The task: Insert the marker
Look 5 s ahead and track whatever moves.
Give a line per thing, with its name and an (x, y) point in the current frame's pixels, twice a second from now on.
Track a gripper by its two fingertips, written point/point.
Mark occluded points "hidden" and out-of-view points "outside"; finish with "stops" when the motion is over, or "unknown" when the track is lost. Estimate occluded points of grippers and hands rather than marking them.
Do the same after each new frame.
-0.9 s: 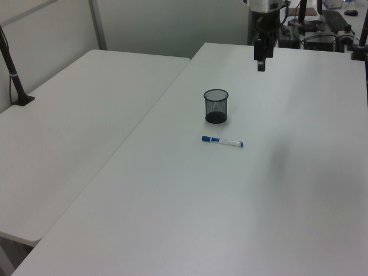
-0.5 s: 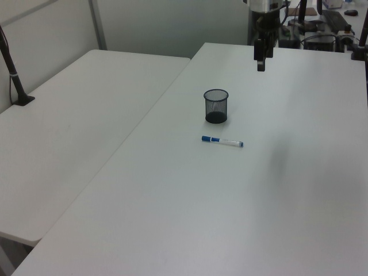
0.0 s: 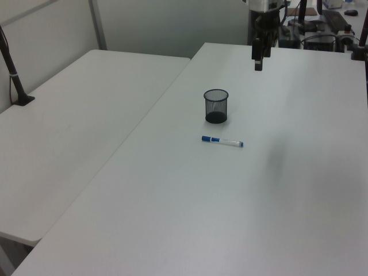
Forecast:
blue and white marker: (223, 141) (223, 141) (223, 141) (223, 141) (223, 141) (218, 135) (212, 110) (208, 83) (207, 80) (206, 86) (210, 95)
gripper: (267, 57)/(259, 70) (253, 68)/(245, 80) (232, 99)/(223, 111) (219, 118)/(209, 131) (213, 134)/(206, 144) (208, 136)/(206, 139) (199, 107)/(197, 109) (202, 76)/(199, 77) (199, 70)/(196, 71) (198, 77)/(195, 79) (200, 78)/(192, 82)

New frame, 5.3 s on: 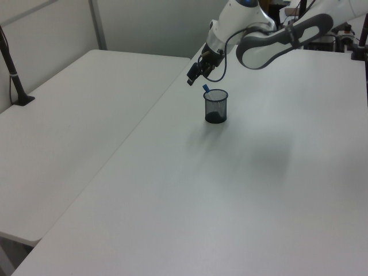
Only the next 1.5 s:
gripper: (204, 76)/(190, 83) (228, 69)/(212, 81) (256, 53)/(247, 64) (265, 49)/(258, 60)

